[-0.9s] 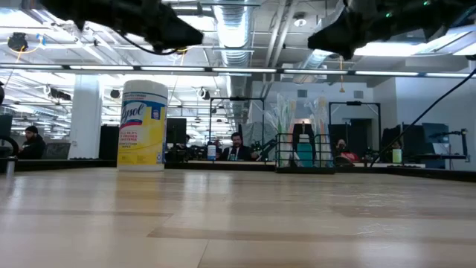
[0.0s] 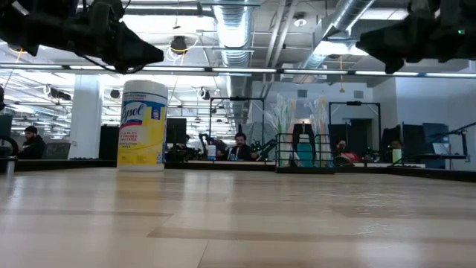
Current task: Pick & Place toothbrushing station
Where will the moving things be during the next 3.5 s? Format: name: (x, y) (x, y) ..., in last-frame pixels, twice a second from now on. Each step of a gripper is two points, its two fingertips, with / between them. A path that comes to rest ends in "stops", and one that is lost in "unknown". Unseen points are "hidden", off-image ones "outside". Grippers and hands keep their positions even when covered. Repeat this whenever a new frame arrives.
robot's left gripper: (163, 57)/(163, 54) (154, 66)/(153, 62) (143, 68)/(141, 63) (143, 68)/(141, 62) stops
robot's right gripper: (360, 37)/(356, 43) (370, 52)/(368, 57) (367, 71)/(366, 75) stops

